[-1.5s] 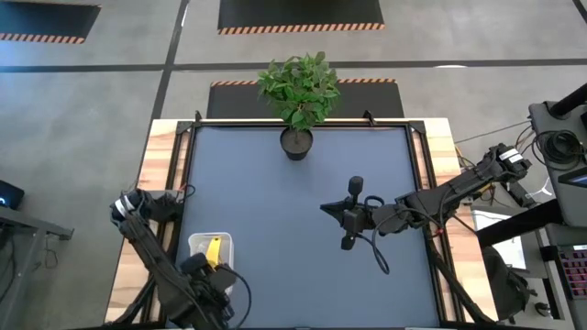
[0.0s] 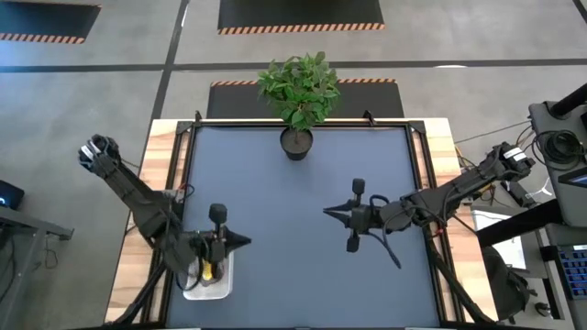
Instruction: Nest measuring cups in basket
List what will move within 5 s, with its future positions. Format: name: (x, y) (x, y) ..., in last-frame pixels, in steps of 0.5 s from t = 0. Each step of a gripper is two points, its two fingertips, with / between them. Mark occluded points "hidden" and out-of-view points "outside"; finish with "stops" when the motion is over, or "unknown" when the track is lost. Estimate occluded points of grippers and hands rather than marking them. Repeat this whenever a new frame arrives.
robot's left gripper: (251, 241)/(251, 241) (247, 209)/(247, 209) (234, 196)/(234, 196) (226, 190)/(226, 190) (227, 194)/(227, 194) (230, 198)/(230, 198) stops
robot's right gripper: (324, 209)/(324, 209) (338, 197)/(338, 197) (357, 190)/(357, 190) (375, 188)/(375, 188) (380, 189)/(380, 189) (377, 184)/(377, 184) stops

